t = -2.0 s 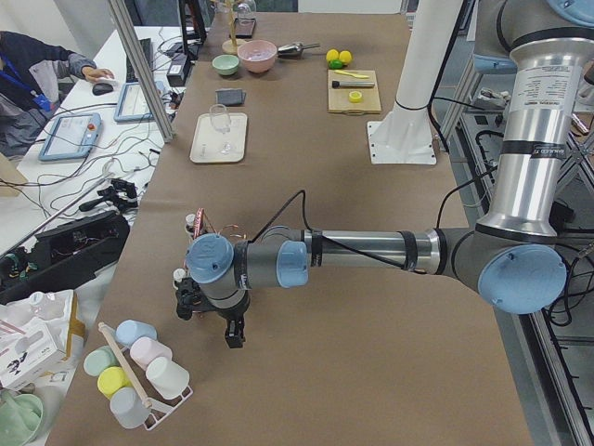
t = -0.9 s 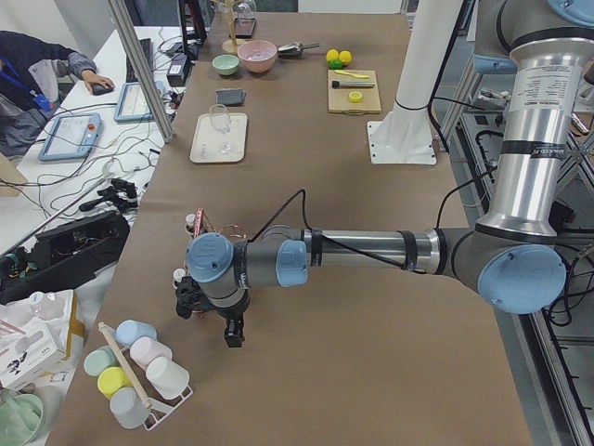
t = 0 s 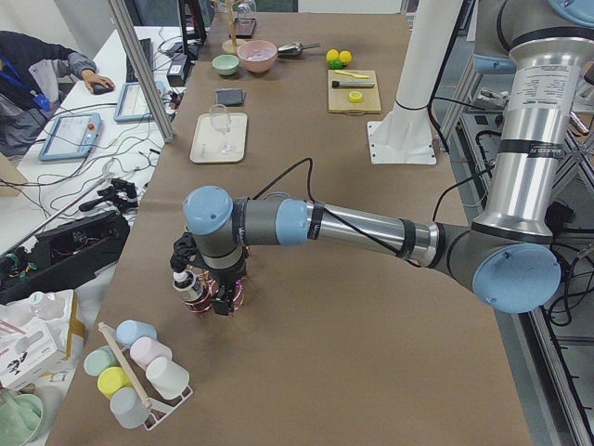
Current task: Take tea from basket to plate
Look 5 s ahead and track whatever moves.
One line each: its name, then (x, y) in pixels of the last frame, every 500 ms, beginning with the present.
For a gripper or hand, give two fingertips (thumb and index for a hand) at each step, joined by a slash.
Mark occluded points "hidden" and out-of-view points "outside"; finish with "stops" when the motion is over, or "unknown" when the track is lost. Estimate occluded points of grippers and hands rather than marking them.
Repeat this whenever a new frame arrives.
copper wire basket: (217, 269) (217, 269) (217, 269) (217, 269) (217, 269) (217, 269) (217, 269) (217, 269) (218, 269) (219, 267) (226, 254)
tea bottle with white cap: hidden (199, 235) (199, 235) (199, 235) (199, 235) (199, 235) (199, 235) (199, 235) (200, 235) (201, 234) (207, 222)
tea bottle with white cap: (191, 289) (191, 289) (191, 289) (191, 289) (191, 289) (191, 289) (191, 289) (192, 289) (192, 289) (194, 288) (202, 277)
tea bottle with white cap: hidden (226, 260) (226, 260) (226, 260) (226, 260) (226, 260) (226, 260) (226, 260) (227, 261) (228, 259) (236, 246)
person's hand: (91, 92)/(108, 88) (90, 79)/(100, 76) outside outside outside outside (20, 58)/(25, 48) outside outside outside outside
robot's left gripper: (229, 296)/(242, 264) (229, 252)/(249, 226) (213, 243)/(243, 225) (196, 237)/(231, 228) (187, 233)/(222, 226) (183, 229)/(217, 222) (189, 228)/(217, 223) (191, 228)/(215, 226) (199, 228)/(207, 228) (199, 226)/(207, 225) (199, 213)/(208, 213)

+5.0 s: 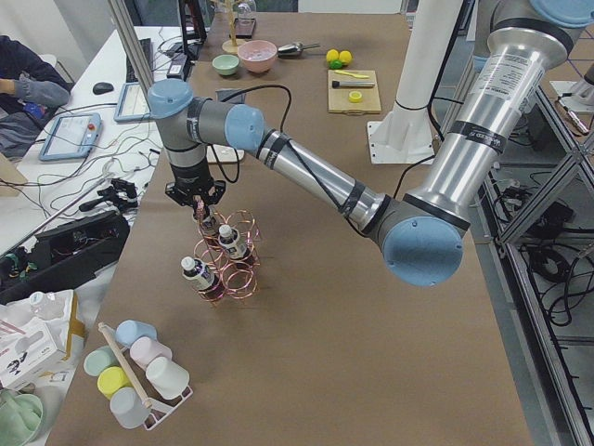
copper wire basket: (226, 255) (231, 237) (237, 220) (243, 202) (251, 184) (260, 167) (272, 151) (284, 136) (291, 123) (295, 120) (297, 121)
tea bottle with white cap: (207, 223) (215, 207) (222, 191) (231, 175) (241, 160) (251, 144) (261, 129) (271, 114) (277, 103) (280, 100) (283, 102)
tea bottle with white cap: (201, 278) (207, 258) (212, 238) (219, 219) (228, 200) (240, 182) (255, 167) (271, 151) (277, 139) (280, 135) (283, 135)
tea bottle with white cap: (236, 246) (242, 230) (247, 213) (254, 196) (262, 179) (271, 162) (283, 145) (295, 128) (300, 119) (303, 117) (305, 118)
robot's left gripper: (199, 214)/(208, 214) (201, 199)/(210, 199) (214, 180)/(222, 180) (224, 154)/(231, 156) (233, 137)/(240, 139) (242, 120)/(249, 122) (253, 104)/(259, 105) (270, 91)/(276, 92) (282, 79)/(288, 80) (295, 78)/(300, 79) (295, 80)/(300, 80)
robot's right gripper: (297, 1)/outside (298, 2)/outside (299, 2)/outside outside outside outside (297, 5)/(290, 1) (296, 11)/(289, 6) (297, 11)/(289, 7) (296, 12)/(287, 7) (292, 15)/(282, 11)

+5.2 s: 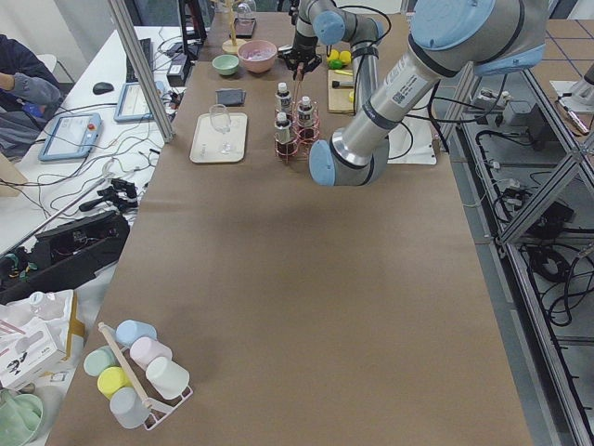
person's hand: (10, 77)/(15, 85) (11, 81)/(15, 88) (11, 84)/(16, 91) (11, 87)/(17, 95) (10, 88)/(16, 95) stops
robot's right gripper: (287, 18)/(276, 13) (274, 32)/(264, 26) (271, 54)/(260, 44) (273, 64)/(262, 55) (278, 61)/(266, 55) (287, 70)/(275, 65) (289, 74)/(277, 69) (290, 83)/(277, 76) (292, 82)/(279, 75) (290, 88)/(277, 80) (289, 91)/(278, 85)

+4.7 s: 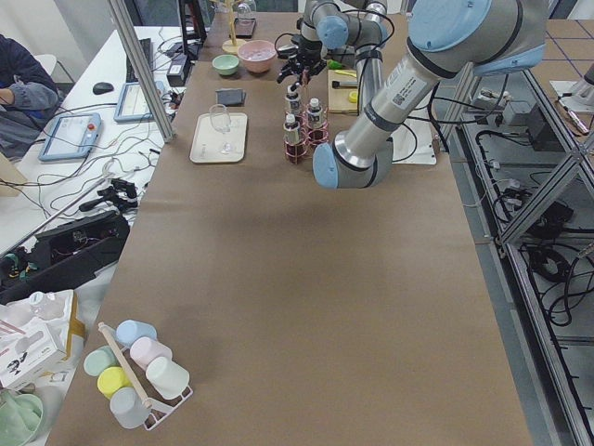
copper wire basket: (305, 125) (305, 125) (306, 125) (306, 125) (306, 125) (303, 125) (299, 125) (293, 126) (281, 130) (270, 134) (259, 164)
tea bottle with white cap: (293, 106) (293, 106) (295, 102) (296, 99) (298, 95) (292, 82) (286, 69) (276, 60) (255, 63) (233, 66) hidden
tea bottle with white cap: (293, 138) (293, 138) (293, 138) (293, 138) (293, 138) (290, 138) (287, 138) (281, 139) (268, 144) (255, 149) (243, 183)
tea bottle with white cap: (316, 121) (316, 121) (316, 121) (317, 121) (317, 122) (313, 120) (308, 119) (301, 119) (290, 123) (279, 128) (270, 158)
robot's left gripper: (300, 84)/(306, 84) (301, 84)/(307, 85) (301, 85)/(307, 85) (301, 85)/(307, 85) (300, 85)/(306, 85) (300, 84)/(306, 85) (296, 84)/(301, 84) (290, 84)/(296, 84) (279, 84)/(285, 84) (255, 96)/(262, 97) (231, 126)/(238, 126)
robot's right gripper: (289, 90)/(277, 82) (287, 92)/(279, 87) (289, 94)/(281, 89) (288, 92)/(283, 89) (292, 80)/(287, 78) (298, 67)/(293, 65) (292, 48)/(287, 46) (273, 33)/(268, 30) (250, 34)/(246, 31) (216, 45)/(213, 41) (213, 66)/(210, 62)

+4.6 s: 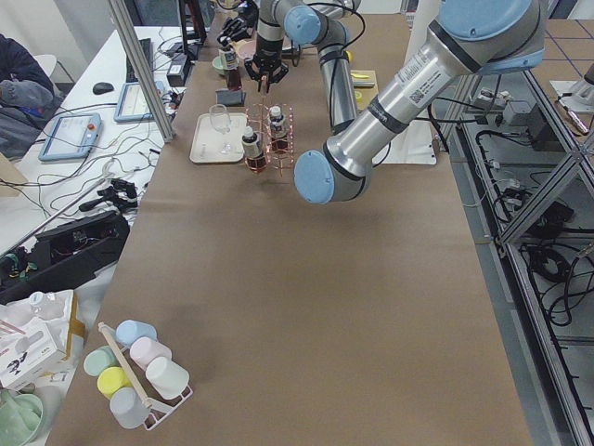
copper wire basket: (268, 135) (258, 170) (248, 205) (239, 233) (234, 246) (228, 260) (226, 269) stops
tea bottle with white cap: (230, 67) hidden hidden hidden hidden (224, 107) stops
tea bottle with white cap: (253, 150) (242, 188) (230, 227) (220, 258) (212, 270) (205, 283) (201, 293) stops
tea bottle with white cap: (278, 128) (268, 163) (259, 197) (251, 226) (245, 240) (240, 254) (236, 263) stops
robot's left gripper: (251, 99)/(258, 100) (228, 132)/(236, 132) (219, 168)/(227, 168) (221, 192)/(230, 193) (219, 209)/(227, 209) (208, 222)/(217, 223) (200, 233)/(209, 234) stops
robot's right gripper: (213, 46)/(210, 43) (214, 69)/(212, 65) (215, 82)/(212, 78) (215, 86)/(212, 82) (215, 88)/(213, 84) (218, 89)/(212, 80) (225, 79)/(216, 68) (255, 54)/(247, 45) (273, 37)/(271, 30) (291, 17)/(292, 10) (303, 16)/(307, 9)

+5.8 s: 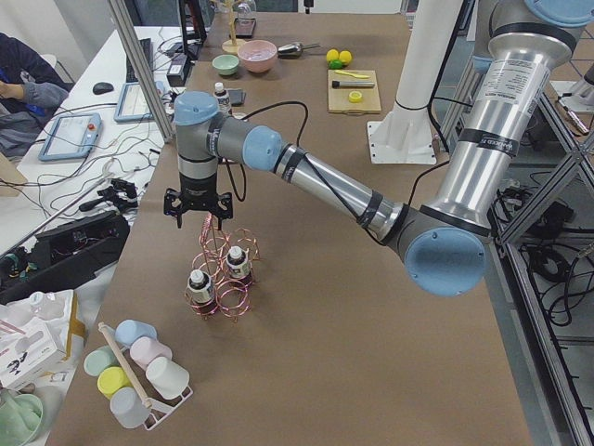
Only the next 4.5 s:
person's hand: (18, 86)/(24, 93) (35, 87)/(45, 90) (51, 88)/(63, 89) (54, 92)/(65, 93) (57, 97)/(66, 98) (59, 97)/(69, 98) (56, 92)/(66, 94) (42, 86)/(51, 90) (29, 80)/(35, 87) (20, 76)/(26, 85)
robot's left gripper: (182, 226)/(219, 229) (180, 236)/(215, 225) (190, 253)/(209, 225) (212, 282)/(219, 249) (218, 316)/(224, 281) (224, 332)/(229, 297) stops
robot's right gripper: (308, 15)/(312, 9) (308, 9)/(313, 2) (308, 7)/(313, 0) (308, 4)/outside (307, 3)/outside (307, 2)/outside (306, 2)/outside (303, 1)/outside stops

